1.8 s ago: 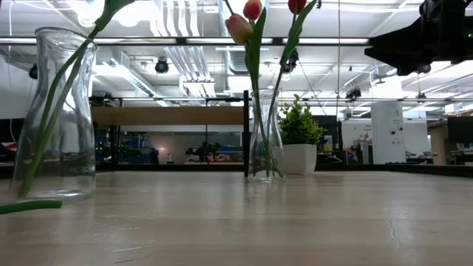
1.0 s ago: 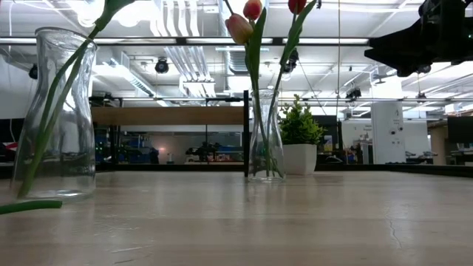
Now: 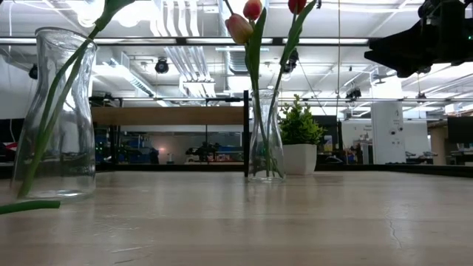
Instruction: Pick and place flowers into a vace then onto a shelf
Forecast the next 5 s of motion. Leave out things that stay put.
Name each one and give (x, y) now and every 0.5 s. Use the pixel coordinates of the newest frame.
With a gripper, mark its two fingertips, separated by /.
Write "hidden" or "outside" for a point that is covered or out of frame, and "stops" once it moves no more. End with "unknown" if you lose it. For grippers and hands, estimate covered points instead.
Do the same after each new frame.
robot's right gripper: (369, 47)/(365, 55) (369, 47)/(365, 55) (370, 41)/(365, 51) (371, 30)/(366, 44) (374, 23)/(367, 44) outside outside outside outside outside outside

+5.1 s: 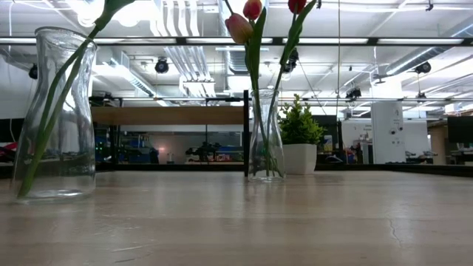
tulip with green stem: hidden hidden (280, 15) (276, 25) (273, 36) (270, 51) (266, 63) (268, 66) (277, 71) stops
robot's left gripper: outside outside outside outside outside outside outside outside (104, 3)/outside (96, 34)/(81, 24) (98, 52)/(83, 43)
robot's right gripper: outside outside outside outside outside (258, 8)/(258, 8) (253, 36)/(253, 36) (258, 39)/(262, 44) (290, 26)/(292, 38) (303, 37)/(303, 48) (305, 42)/(305, 52)

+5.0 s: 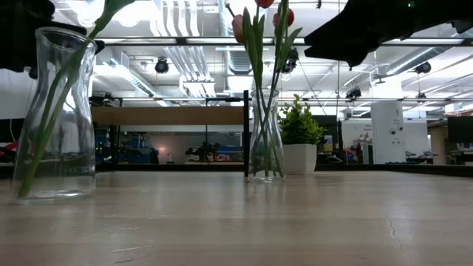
clear glass vase: (58, 115) (58, 115) (58, 115) (58, 115) (58, 115) (62, 115) (66, 115) (68, 115) (68, 115) (85, 102) (113, 82)
robot's left gripper: (98, 52)/(83, 43) (94, 81)/(59, 66) (80, 105)/(34, 85) (81, 101)/(33, 80) (82, 87)/(33, 62) (85, 76)/(35, 49) (105, 87)/(46, 61) (135, 92)/(76, 64) (119, 108)/(60, 86) (110, 102)/(72, 90) (152, 45)/(138, 33)
robot's right gripper: (305, 42)/(305, 52) (305, 41)/(305, 52) (312, 46)/(310, 54) (358, 35)/(349, 47) (368, 47)/(357, 58) (371, 48)/(359, 59) (371, 46)/(359, 56) (370, 45)/(358, 55) (370, 45)/(358, 54) (370, 44)/(358, 54) (370, 38)/(358, 49)

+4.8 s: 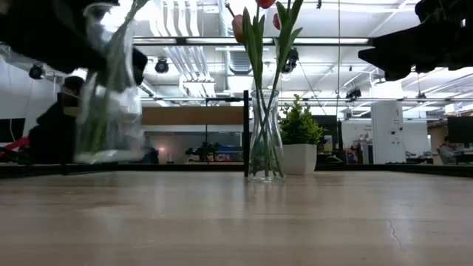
clear glass vase: (110, 84) (116, 79) (122, 74) (129, 69) (126, 82) stops
robot's left gripper: (137, 72)/(110, 59) (153, 16)/(155, 10) (135, 34)/(145, 32) (126, 62)/(136, 61) (126, 75)/(136, 75) (123, 78)/(133, 78) (122, 81)/(135, 81) (118, 82)/(135, 82) (105, 76)/(121, 74) (113, 61)/(117, 49) (123, 37)/(118, 30)
robot's right gripper: (370, 43)/(358, 53) (370, 35)/(358, 46) (370, 35)/(358, 46) (370, 35)/(358, 46) (370, 35)/(358, 46) (370, 36)/(358, 46) (370, 36)/(358, 46) (370, 36)/(358, 46) (370, 36)/(358, 46) (371, 28)/(359, 40) (370, 27)/(359, 41)

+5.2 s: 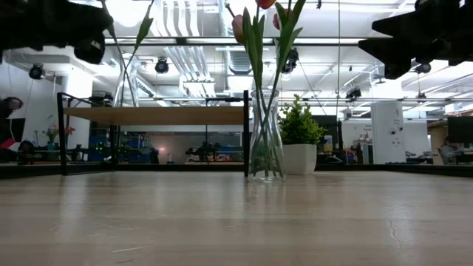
tulip with green stem: (279, 72) (279, 72) (279, 72) (279, 72) (279, 72) (278, 72) (271, 58) (248, 30) (226, 25) (223, 38) (223, 43)
clear glass vase: (266, 136) (266, 136) (266, 136) (266, 136) (266, 136) (266, 136) (257, 117) (236, 69) (220, 53) (215, 74) (215, 79)
robot's left gripper: (113, 27)/(107, 23) (102, 49)/(98, 46) (103, 40)/(99, 37) (103, 37)/(99, 34) (103, 37)/(99, 34) (103, 37)/(99, 34) (103, 38)/(99, 35) stops
robot's right gripper: (371, 27)/(359, 42) (376, 46)/(360, 63) (353, 73)/(339, 85) (294, 96)/(300, 100) (262, 108)/(275, 110) (248, 111)/(263, 113) (251, 110)/(261, 112) (225, 20)/(232, 28) (209, 25)/(216, 31) (209, 62)/(216, 67) (208, 62)/(218, 70)

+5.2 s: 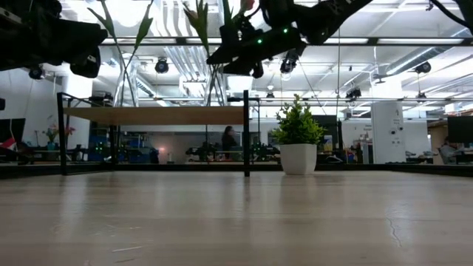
robot's left gripper: (104, 41)/(99, 38) (103, 41)/(99, 37) (105, 40)/(100, 37) (111, 51)/(107, 48) (111, 60)/(108, 57) (111, 61)/(108, 58) stops
robot's right gripper: (208, 60)/(220, 69) (230, 48)/(238, 59) (316, 44)/(314, 54) (382, 18)/(367, 32) (383, 42)/(379, 46) (378, 57)/(378, 57) stops

